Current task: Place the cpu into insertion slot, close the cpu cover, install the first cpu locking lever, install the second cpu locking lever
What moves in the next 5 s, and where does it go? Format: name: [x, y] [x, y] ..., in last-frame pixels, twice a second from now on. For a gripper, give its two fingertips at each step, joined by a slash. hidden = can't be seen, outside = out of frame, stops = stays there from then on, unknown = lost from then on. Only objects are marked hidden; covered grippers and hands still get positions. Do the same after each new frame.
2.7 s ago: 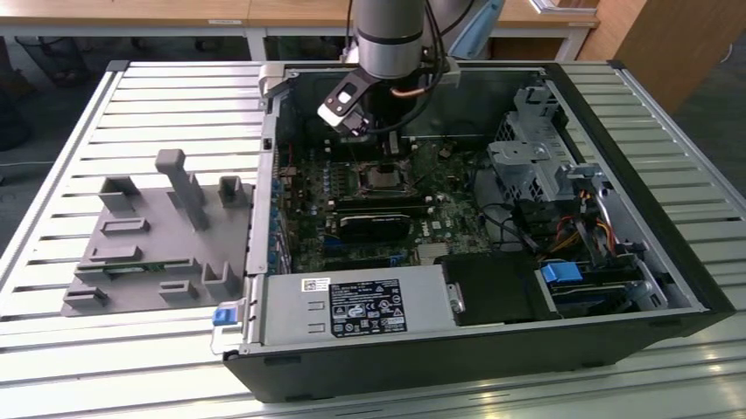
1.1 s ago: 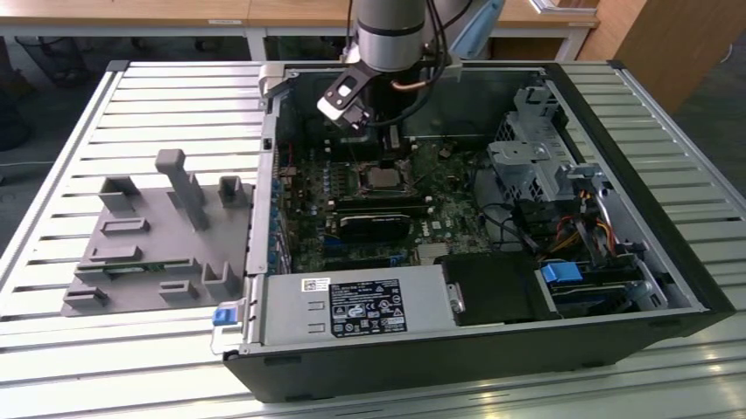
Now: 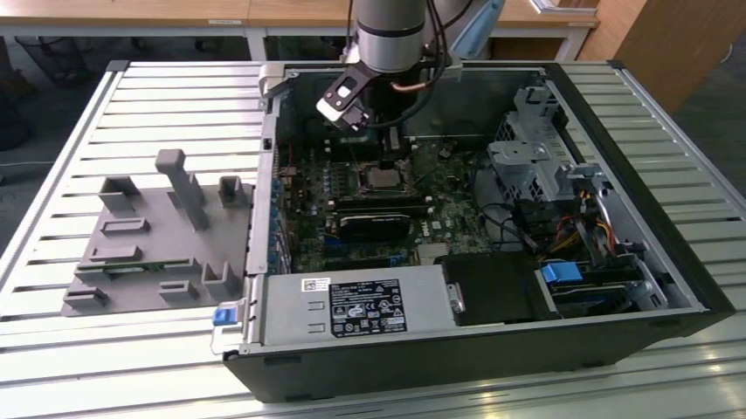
gripper: [386, 176]/[386, 175] [387, 174]/[386, 173] [387, 168]/[387, 167] [388, 164]/[387, 163] [388, 166]/[388, 165] [388, 166]/[388, 166] [389, 163]/[389, 162] [389, 156]/[389, 155] [391, 153]/[391, 152] [401, 152]/[401, 151] [409, 152]/[409, 151]

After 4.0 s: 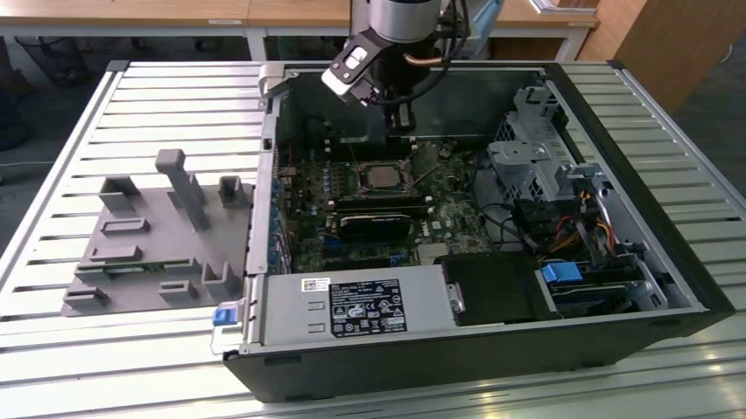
gripper: [391, 153]/[391, 152] [401, 152]/[401, 151] [409, 152]/[409, 151] [410, 153]/[410, 152] [411, 155]/[411, 154] [413, 157]/[413, 156] [419, 157]/[418, 156] [422, 157]/[422, 157] [426, 158]/[426, 157] [430, 158]/[430, 157] [435, 157]/[435, 156]

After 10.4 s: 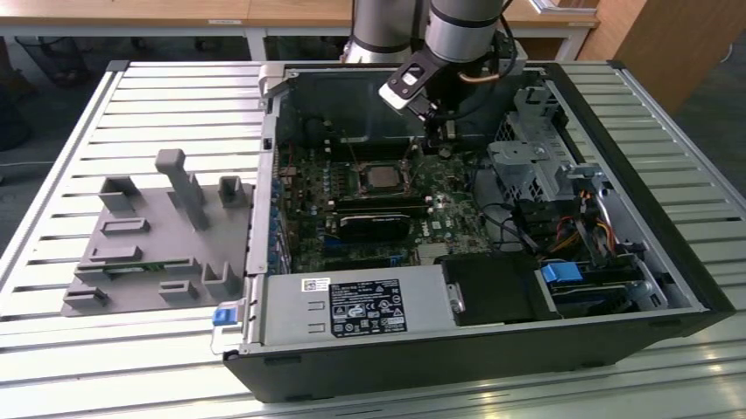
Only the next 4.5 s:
metal cpu socket cover: [413, 159] [411, 159] [410, 158] [408, 158] [407, 158] [401, 159] [389, 164] [384, 176] stops
gripper: [429, 161]/[429, 160] [426, 162]/[426, 161] [425, 163]/[424, 162] [422, 163]/[422, 162] [420, 164]/[419, 163] [418, 164]/[418, 163] [417, 164]/[417, 163] [414, 164]/[414, 163] [408, 165]/[408, 164] [403, 165]/[403, 164]

